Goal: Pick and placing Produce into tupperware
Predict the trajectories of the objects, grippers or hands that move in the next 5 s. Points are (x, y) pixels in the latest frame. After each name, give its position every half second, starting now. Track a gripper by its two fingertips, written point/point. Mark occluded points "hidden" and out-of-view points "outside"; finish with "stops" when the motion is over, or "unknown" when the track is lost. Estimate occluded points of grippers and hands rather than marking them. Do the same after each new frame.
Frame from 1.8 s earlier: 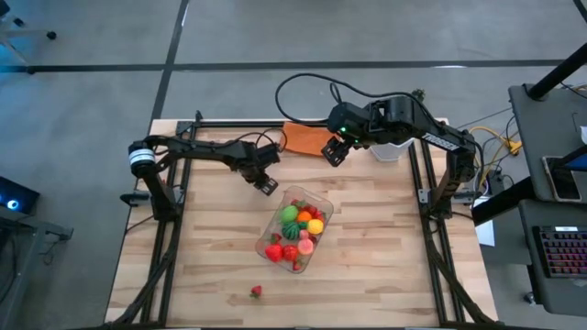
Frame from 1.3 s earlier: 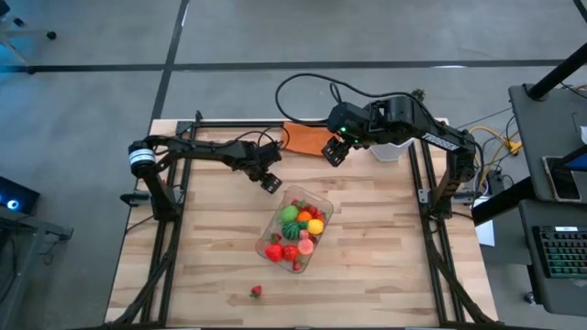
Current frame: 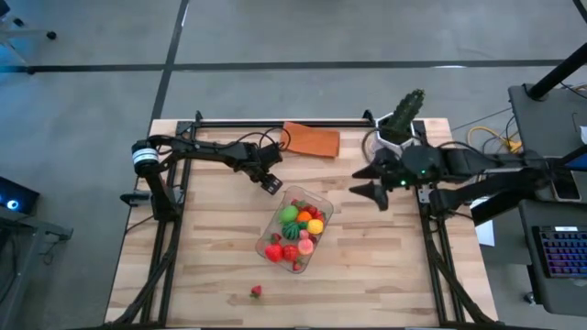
robot's left gripper: (264, 177)/(270, 183) (262, 178)/(268, 184) (263, 178)/(268, 182) (262, 179)/(266, 182) (262, 179)/(265, 182) (270, 177)/(271, 178) (290, 196)/(291, 198) (288, 216)/(296, 224) (267, 245)/(271, 258) (252, 277)/(260, 289) (254, 286)/(265, 294)
robot's right gripper: (348, 190)/(350, 177) (356, 200)/(358, 188) (372, 203)/(370, 190) (375, 206)/(370, 195) (370, 208)/(367, 198) stops

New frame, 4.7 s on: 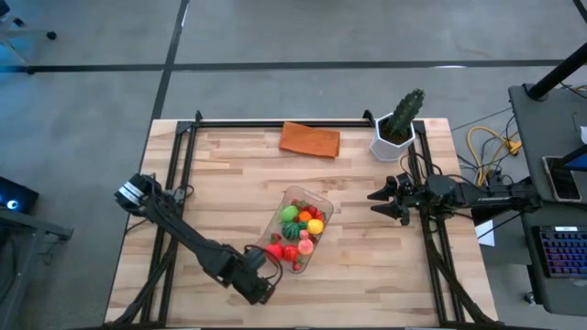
robot's left gripper: (252, 280)/(262, 289) (252, 287)/(263, 295) (248, 287)/(259, 294) (251, 290)/(262, 299) (254, 291)/(260, 296) (268, 275)/(272, 281) (283, 226)/(287, 238) (280, 219)/(283, 238) (260, 191)/(261, 209) (227, 172)/(230, 187) (221, 175)/(223, 190)

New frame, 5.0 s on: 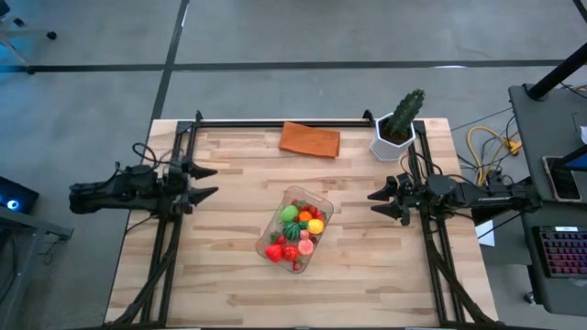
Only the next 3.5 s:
robot's left gripper: (221, 175)/(223, 190) (226, 177)/(228, 192) (226, 178)/(231, 191) (228, 181)/(233, 194) stops

